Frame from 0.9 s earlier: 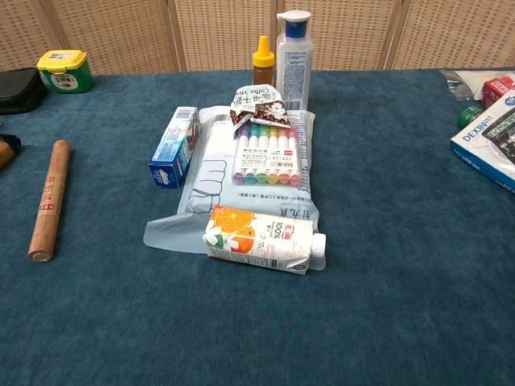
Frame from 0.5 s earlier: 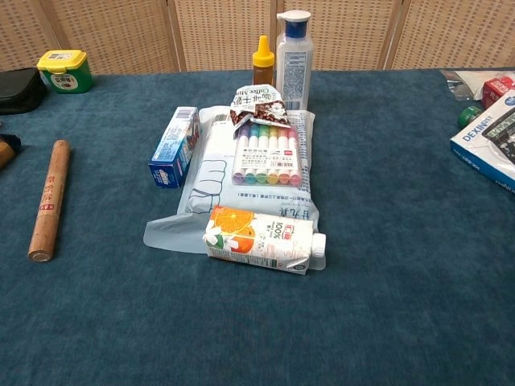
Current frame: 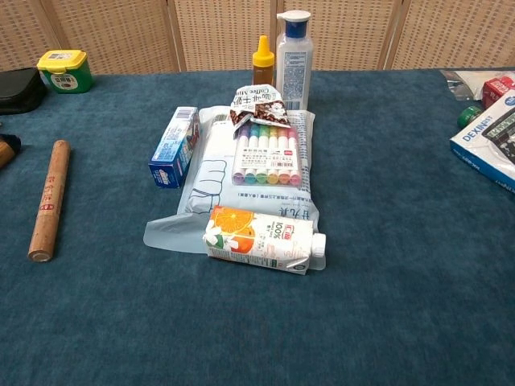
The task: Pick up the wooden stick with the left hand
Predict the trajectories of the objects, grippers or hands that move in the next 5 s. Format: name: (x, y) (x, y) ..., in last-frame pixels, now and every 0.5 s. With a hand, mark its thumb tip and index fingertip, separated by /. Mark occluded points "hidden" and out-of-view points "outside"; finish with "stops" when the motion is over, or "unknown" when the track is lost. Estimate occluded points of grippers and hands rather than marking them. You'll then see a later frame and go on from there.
wooden stick: (51, 199) (51, 199) (56, 197) (70, 188) (71, 184) (68, 184) (74, 181) (84, 175) (89, 172) (45, 196) (41, 183)
left robot hand: outside (0, 235)/(49, 161) (28, 228)/(74, 156) (63, 209)/(105, 153) (61, 192)/(99, 129) (53, 206)/(95, 138) (69, 215)/(113, 151) (88, 207)/(128, 147) (95, 203)/(132, 157) (84, 207)/(93, 180) (81, 182)/(74, 160)

